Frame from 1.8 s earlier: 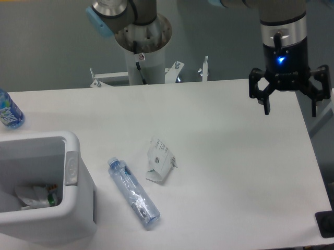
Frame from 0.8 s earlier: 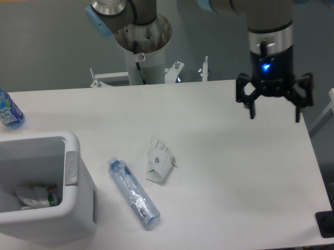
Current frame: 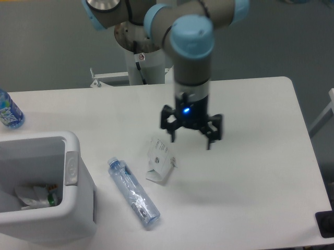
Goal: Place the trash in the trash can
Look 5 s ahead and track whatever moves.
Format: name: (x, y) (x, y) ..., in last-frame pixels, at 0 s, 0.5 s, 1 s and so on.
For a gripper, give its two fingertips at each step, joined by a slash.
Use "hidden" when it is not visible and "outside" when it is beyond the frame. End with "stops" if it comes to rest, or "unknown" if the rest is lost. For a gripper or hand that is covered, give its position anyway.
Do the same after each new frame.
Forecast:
crumpled white wrapper: (161, 161) (161, 162) (161, 162) (161, 163) (180, 164) (200, 162) (214, 162) (203, 165) (151, 172) (113, 178) (76, 185)
gripper: (206, 148)/(174, 141) (167, 158)/(140, 148) (162, 163)/(136, 153) (158, 162)/(149, 159) (173, 156)/(173, 156) (200, 148)/(200, 148) (220, 147)/(220, 147) (218, 145)/(218, 145) (156, 149)/(156, 149) (70, 163)/(70, 163) (27, 164)/(27, 164)

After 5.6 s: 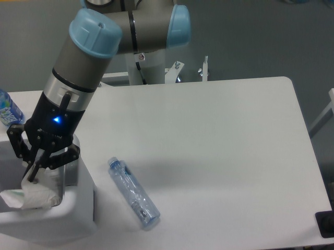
gripper: (34, 179)/(26, 176) (27, 175)/(10, 168) (28, 165)/outside (82, 175)/(35, 164) (163, 183)/(121, 182) (200, 184)/(162, 192) (205, 199)/(170, 207) (181, 212)/(149, 221) (169, 213)/(139, 222) (164, 213)/(134, 221) (165, 212)/(137, 221)

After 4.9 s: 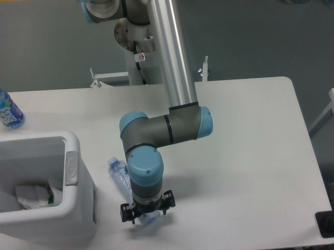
clear plastic bottle: (134, 193) (137, 192) (139, 190) (141, 188) (158, 183) (164, 179) (166, 174) (128, 170) (70, 167) (28, 174) (24, 182)
gripper: (164, 212)/(135, 221) (163, 212)/(136, 220) (158, 214)/(139, 219) (157, 215)/(139, 220) (179, 210)/(158, 215) (208, 205)/(182, 208) (204, 199)/(175, 198) (152, 198)/(120, 194) (83, 184)/(46, 174) (20, 201)/outside (4, 217)/outside

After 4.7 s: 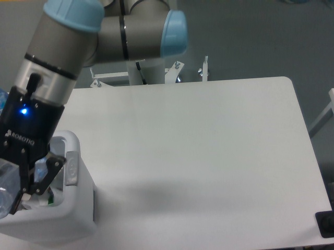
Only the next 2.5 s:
clear plastic bottle: (17, 180) (30, 183) (36, 182) stops
gripper: (10, 210)/outside (14, 219)/outside (37, 219)/outside (157, 207)/(103, 209) (233, 161)/(184, 164) (259, 132)/(217, 131)

